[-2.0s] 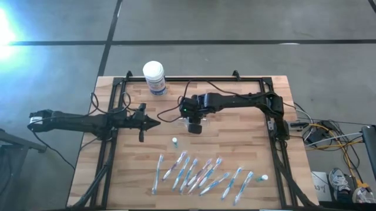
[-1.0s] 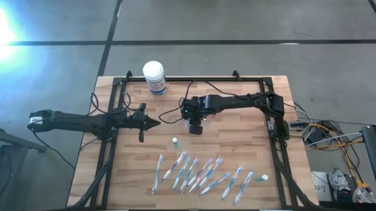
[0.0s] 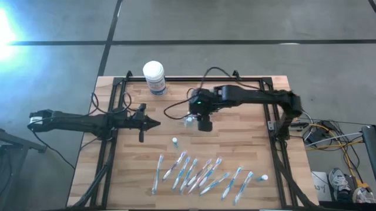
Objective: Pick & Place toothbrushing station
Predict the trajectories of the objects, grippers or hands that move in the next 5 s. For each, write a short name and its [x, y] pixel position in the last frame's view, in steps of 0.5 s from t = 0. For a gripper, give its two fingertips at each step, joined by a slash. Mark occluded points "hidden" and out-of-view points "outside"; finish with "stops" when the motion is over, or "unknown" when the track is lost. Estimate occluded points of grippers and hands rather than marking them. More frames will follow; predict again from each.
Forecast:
robot's left gripper: [160, 122]/[160, 123] [160, 122]/[160, 123] [160, 122]/[160, 123] [160, 122]/[160, 123] [160, 123]/[160, 123] [160, 123]/[160, 123] [164, 120]/[164, 120] [175, 119]/[173, 125] [180, 127]/[176, 134] [183, 134]/[178, 139] [179, 140]/[173, 143]
robot's right gripper: [195, 117]/[195, 111] [209, 120]/[209, 120] [224, 127]/[222, 119] [236, 135]/[231, 125] [240, 131]/[238, 127] [239, 128]/[239, 128] stops

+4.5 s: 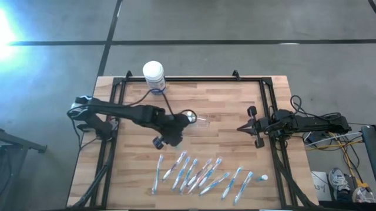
small teal bottle with white cap: [175, 142] hidden hidden hidden hidden hidden hidden hidden [175, 139] [160, 138] [157, 134]
robot's left gripper: [183, 134]/[178, 139] [179, 140]/[173, 143] [180, 140]/[174, 143] [180, 139]/[174, 142] [179, 139]/[173, 141] [179, 139]/[173, 142] [178, 140]/[174, 141] [180, 139]/[176, 141] [178, 136]/[175, 139] [158, 132]/[156, 136] [153, 127]/[151, 131]

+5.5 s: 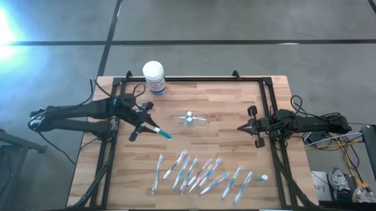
small teal bottle with white cap: [163, 134] [172, 126] [181, 119] [189, 113] hidden hidden hidden hidden hidden hidden [196, 115]
robot's left gripper: [159, 127]/[157, 131] [172, 105]/[172, 110] [191, 102]/[190, 106] [195, 103]/[192, 106] [194, 108]/[191, 110] [194, 109]/[190, 110] [194, 112]/[190, 112] [195, 112]/[191, 113] [197, 111]/[192, 113] [198, 110]/[193, 113] [189, 98]/[187, 101]

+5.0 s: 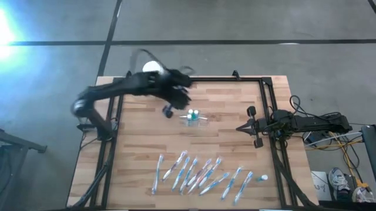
robot's left gripper: [189, 98]/[187, 101] [162, 106]/[162, 106] [162, 108]/[162, 108] [166, 106]/[166, 106] [168, 110]/[168, 110] [169, 110]/[169, 111] [169, 111]/[169, 111] [169, 111]/[169, 111] [163, 115]/[163, 115] [155, 116]/[155, 116] [155, 119]/[155, 120]
robot's right gripper: [236, 129]/[236, 129] [236, 129]/[236, 129] [234, 127]/[234, 127] [224, 131]/[224, 131] [214, 133]/[214, 133] [207, 126]/[207, 126] [208, 123]/[208, 123] [207, 124]/[207, 124] [219, 132]/[219, 132] [251, 143]/[251, 143] [261, 172]/[260, 168]

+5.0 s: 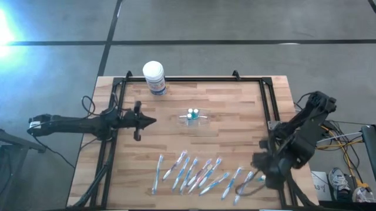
small teal bottle with white cap: [262, 178] hidden hidden hidden hidden hidden [242, 183] [242, 183] [242, 183] [242, 183] hidden
wrapped blue toothbrush: [243, 188] [243, 188] [243, 188] [243, 188] [243, 188] [243, 188] [236, 186] [236, 186] [236, 186] [235, 185] [233, 184]
robot's left gripper: [155, 119]/[155, 120] [156, 123]/[156, 124] [156, 123]/[156, 124] [156, 123]/[155, 124] [156, 123]/[155, 124] [156, 123]/[156, 124] [156, 123]/[156, 124] [156, 123]/[156, 124] [156, 123]/[156, 124] [156, 127]/[156, 128] [156, 128]/[156, 128]
robot's right gripper: [261, 172]/[260, 168] [264, 184]/[262, 173] [267, 185]/[265, 174] [266, 183]/[263, 173] [265, 183]/[263, 173] [266, 180]/[265, 177] [266, 179]/[266, 178] [253, 178]/[254, 178] [249, 184]/[251, 180] [238, 191]/[245, 186] [238, 184]/[246, 179]

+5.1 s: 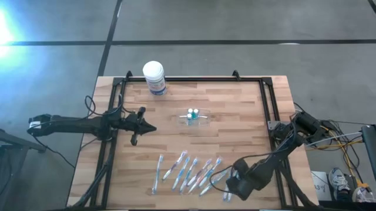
small teal bottle with white cap: hidden hidden hidden hidden hidden [225, 144] [217, 134] [217, 128] stops
robot's left gripper: [156, 128]/[156, 128] [156, 128]/[156, 129] [156, 128]/[156, 129] [156, 128]/[156, 129] [156, 128]/[156, 129] [156, 125]/[156, 126] [163, 116]/[163, 116] [178, 109]/[178, 113] [198, 116]/[197, 123] [209, 120]/[209, 128] [211, 122]/[211, 129]
robot's right gripper: [236, 183]/[245, 178] [237, 177]/[245, 172] [238, 171]/[245, 167] [240, 171]/[243, 168] [240, 166]/[242, 164] [226, 147]/[227, 145] [212, 136]/[212, 133] [214, 129]/[214, 126] stops

